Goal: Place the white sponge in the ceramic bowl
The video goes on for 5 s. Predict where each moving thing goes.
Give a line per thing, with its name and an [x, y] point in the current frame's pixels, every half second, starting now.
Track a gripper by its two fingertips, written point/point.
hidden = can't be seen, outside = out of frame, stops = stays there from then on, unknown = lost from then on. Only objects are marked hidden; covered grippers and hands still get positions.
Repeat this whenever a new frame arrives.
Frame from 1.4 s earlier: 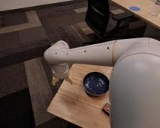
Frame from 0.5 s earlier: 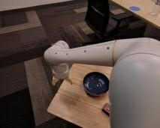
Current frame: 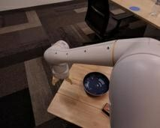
robot's right gripper: [56, 84]/[72, 82] [56, 84]/[72, 82] [56, 84]/[72, 82] [56, 84]/[72, 82] [56, 84]/[72, 82] [60, 83]/[76, 82] [81, 81]/[97, 82] [91, 82]/[107, 84] [98, 80]/[113, 88] [100, 79]/[113, 89] [100, 79]/[114, 89]

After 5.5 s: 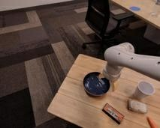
robot's right gripper: [101, 79]/[114, 89] [101, 79]/[114, 89] [101, 80]/[114, 90] [101, 80]/[114, 90] [101, 80]/[114, 90] [101, 80]/[114, 90] [101, 80]/[114, 90] [101, 80]/[114, 90] [102, 83]/[119, 86] [105, 83]/[122, 82] [111, 82]/[128, 82]

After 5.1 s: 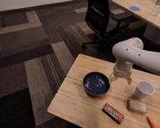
white sponge: [137, 106] [137, 106] [137, 106] [137, 106] [137, 106] [137, 106] [137, 106] [137, 106] [132, 103] [124, 98] [122, 90]
robot's right gripper: [111, 82]/[128, 82] [115, 94]/[130, 88] [126, 102]/[133, 89] [128, 103]/[132, 89] [132, 109]/[129, 93] [140, 109]/[131, 94] [140, 113]/[130, 98] [136, 111]/[129, 100] [127, 100]/[126, 99] [118, 96]/[118, 95] [114, 85]/[113, 84]

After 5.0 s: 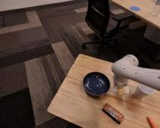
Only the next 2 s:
white sponge: [122, 90] [104, 73] [94, 76] [93, 79] [93, 79]
robot's right gripper: [114, 85]/[113, 84] [94, 73]/[94, 73] [89, 78]/[88, 78] [93, 82]/[85, 76] [96, 84]/[82, 74]

